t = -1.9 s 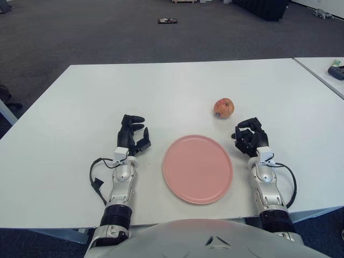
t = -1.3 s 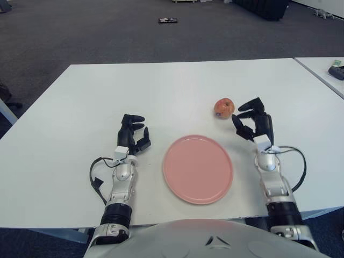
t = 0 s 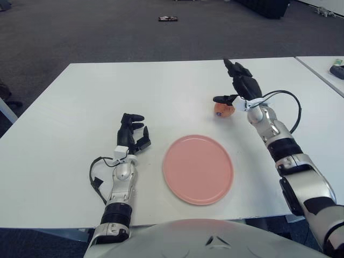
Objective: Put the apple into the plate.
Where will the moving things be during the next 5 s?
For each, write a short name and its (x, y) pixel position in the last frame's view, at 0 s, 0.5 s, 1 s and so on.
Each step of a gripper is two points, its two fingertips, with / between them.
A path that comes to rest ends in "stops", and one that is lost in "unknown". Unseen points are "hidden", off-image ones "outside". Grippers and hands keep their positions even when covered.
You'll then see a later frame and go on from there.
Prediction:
red apple: (224, 108) (224, 108) (224, 108) (224, 108) (225, 108) (226, 108) (227, 108) (228, 108) (228, 109) (229, 109) (231, 108)
right gripper: (213, 99)/(224, 59) (211, 107)/(217, 70) (208, 114)/(211, 81) (211, 120)/(213, 88) (213, 121)/(214, 89) (214, 120)/(217, 89) (215, 118)/(220, 90) (215, 117)/(220, 92) (217, 119)/(219, 97) (221, 119)/(221, 102) (222, 117)/(224, 101)

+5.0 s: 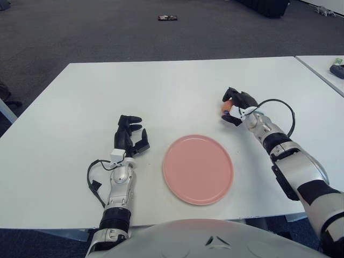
red apple: (231, 108) (230, 102) (228, 97) (227, 94) (222, 104) (213, 123) (206, 140) (206, 147) (206, 154) (206, 159) (206, 157)
right gripper: (222, 117)/(224, 101) (220, 111)/(222, 93) (219, 106)/(220, 87) (218, 104)/(218, 83) (217, 117)/(211, 95) (213, 139)/(200, 116) (211, 157)/(191, 135) (210, 165)/(190, 142) (210, 173)/(189, 149) (209, 179)/(187, 152) (205, 174)/(183, 138)

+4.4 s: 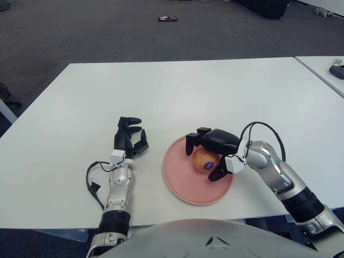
red apple: (206, 160) (206, 157) (205, 155) (205, 156) (204, 165) (199, 166) stops
right gripper: (210, 180)/(188, 155) (205, 175)/(184, 141) (201, 171)/(179, 127) (197, 163)/(178, 110) (218, 128)/(214, 87) (241, 111)/(243, 93) (243, 116)/(246, 108) (238, 123)/(241, 118) (234, 130)/(237, 126) (231, 134)/(233, 129) (231, 132)/(233, 128)

